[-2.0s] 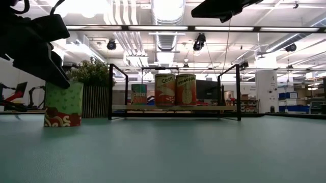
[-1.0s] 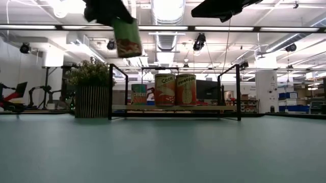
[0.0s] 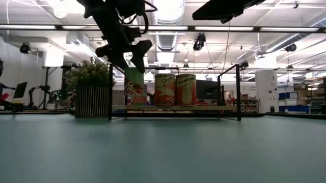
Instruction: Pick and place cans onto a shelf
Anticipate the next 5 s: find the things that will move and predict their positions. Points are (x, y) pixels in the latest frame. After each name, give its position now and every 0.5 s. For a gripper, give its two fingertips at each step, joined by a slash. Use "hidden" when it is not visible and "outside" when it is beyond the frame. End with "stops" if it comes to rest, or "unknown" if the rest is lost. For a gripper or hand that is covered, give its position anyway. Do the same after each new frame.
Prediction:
green and red can: (134, 81) (134, 87) (137, 88) (136, 90) (135, 91) stops
robot's left gripper: (131, 72)/(143, 72) (130, 77)/(143, 78) (133, 75)/(146, 76) (132, 81)/(147, 83) (131, 75)/(145, 78) (134, 55)/(141, 58) (135, 69)/(135, 70) (134, 79)/(134, 79) (134, 83)/(134, 83) (134, 83)/(134, 83) (139, 66)/(139, 66)

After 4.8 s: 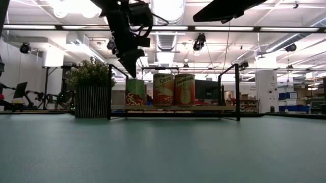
robot's left gripper: (135, 78)/(135, 78) (151, 36)/(151, 36) outside outside outside outside outside outside outside outside outside
robot's right gripper: (196, 18)/(196, 19) (197, 20)/(196, 21) (265, 22)/(264, 25) outside outside outside outside outside outside outside (206, 19)/(212, 31)

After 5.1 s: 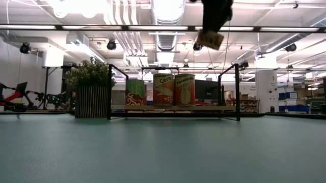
short yellow can: (210, 39) (212, 65) (213, 84) (213, 94) (212, 99) stops
robot's left gripper: outside outside outside outside outside outside outside (141, 9)/(141, 9) (164, 66)/(164, 66) (164, 83)/(164, 83) (162, 82)/(162, 82)
robot's right gripper: (207, 31)/(211, 38) (216, 62)/(215, 63) (213, 80)/(211, 79) (216, 91)/(213, 89) (213, 94)/(209, 92) (210, 90)/(207, 88) (206, 64)/(205, 64) (210, 60)/(210, 60) (190, 45)/(190, 45) stops

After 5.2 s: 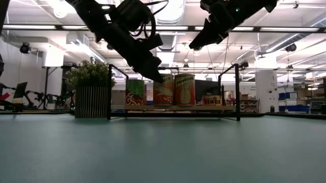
robot's left gripper: (163, 81)/(163, 81) (163, 80)/(163, 80) (164, 80)/(164, 80) (164, 77)/(164, 77) (142, 11)/(142, 11) outside outside outside outside (61, 12)/(61, 12) (72, 22)/(72, 22)
robot's right gripper: (191, 46)/(191, 46) (191, 46)/(191, 46) (191, 46)/(191, 46) (191, 45)/(191, 45) (191, 42)/(191, 42) (202, 20)/(202, 20) (220, 13)/(219, 13) (238, 18)/(238, 19) (246, 27)/(246, 27) (251, 26)/(251, 26) (253, 25)/(253, 25)

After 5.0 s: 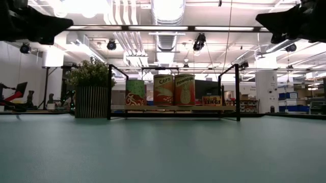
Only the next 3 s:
robot's right gripper: (253, 25)/(253, 25) (250, 32)/(250, 32) stops

